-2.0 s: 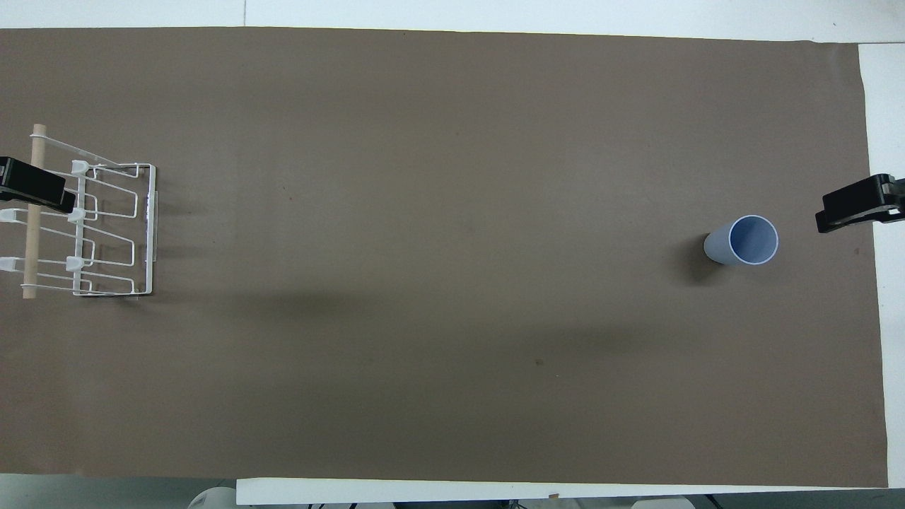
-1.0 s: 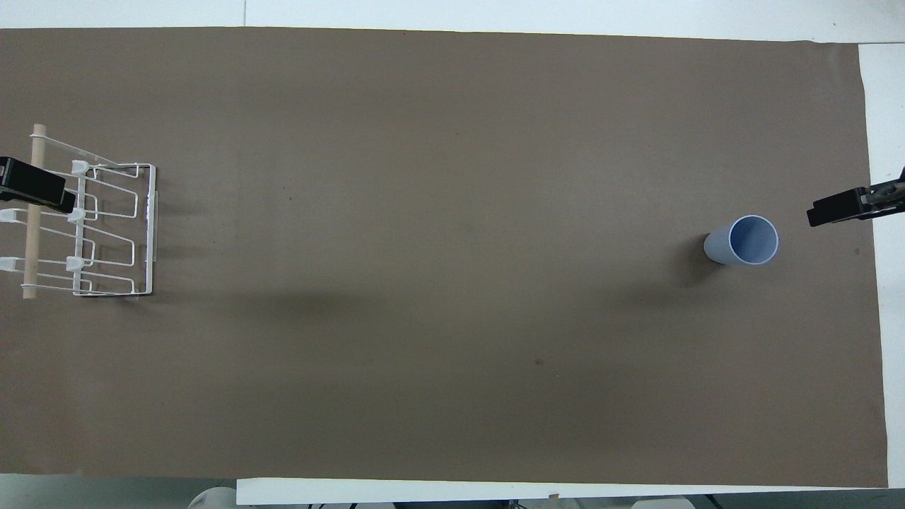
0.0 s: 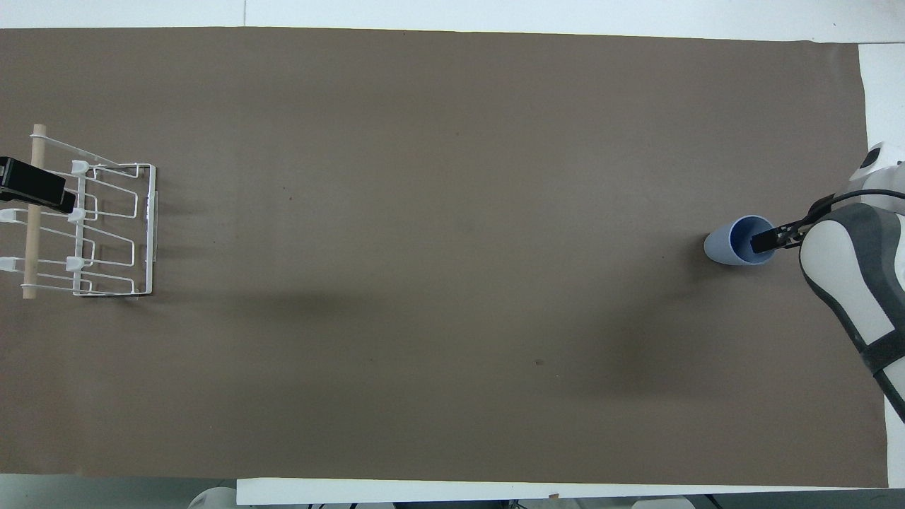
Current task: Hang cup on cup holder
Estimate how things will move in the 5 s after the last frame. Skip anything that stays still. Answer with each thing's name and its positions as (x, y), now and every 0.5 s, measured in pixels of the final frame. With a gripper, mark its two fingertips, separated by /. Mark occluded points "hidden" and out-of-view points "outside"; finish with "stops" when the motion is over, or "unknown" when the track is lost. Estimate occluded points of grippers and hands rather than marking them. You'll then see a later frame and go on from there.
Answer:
blue plastic cup: (741, 240) (742, 247) (741, 249) (692, 250) (591, 242) (484, 216) (436, 216) (427, 215) (431, 213) (438, 208) (438, 208)
robot's left gripper: (64, 203)/outside (64, 203)/outside (64, 203)/outside (64, 203)/outside (109, 207)/(30, 218) (256, 192)/(201, 253) (362, 197)/(343, 280) (359, 179)/(355, 257) (395, 162)/(395, 236) (412, 179)/(411, 234) (413, 179)/(411, 234)
robot's right gripper: (800, 235)/(756, 244) (784, 243)/(756, 249) (767, 246)/(764, 247) (721, 245)/(718, 246) (618, 251)/(617, 251) (515, 230)/(513, 229) (464, 234)/(462, 232) (458, 233)/(456, 231) (461, 231)/(458, 229) (468, 227)/(466, 225) (469, 228)/(463, 222)

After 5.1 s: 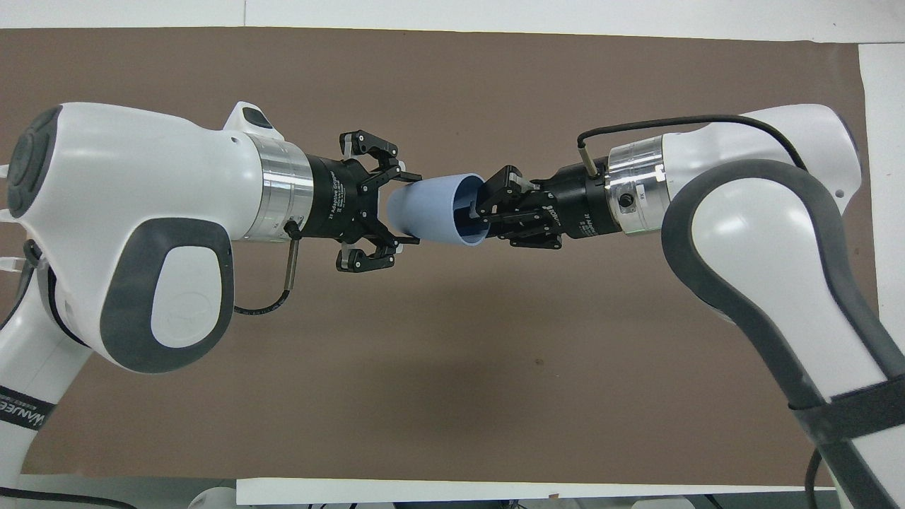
blue plastic cup: (438, 208) (392, 200) (262, 220) hidden hidden (57, 135) (40, 143) (58, 155) hidden hidden hidden
robot's left gripper: (413, 179)/(412, 234) (377, 172)/(377, 225) (239, 187)/(225, 235) (95, 156)/(72, 203) (62, 118)/(38, 165) (58, 114)/(40, 159) (34, 119)/(21, 166) (50, 125)/(38, 171) (59, 132)/(50, 193) (39, 124)/(32, 189) (41, 135)/(15, 200)
robot's right gripper: (472, 230)/(459, 219) (605, 207)/(567, 175) (774, 212)/(707, 198) outside/(815, 218) (904, 230)/(812, 241) (900, 239)/(812, 247) (903, 243)/(815, 250) outside/(818, 251) (898, 244)/(812, 251) (898, 239)/(814, 241) (897, 238)/(814, 240)

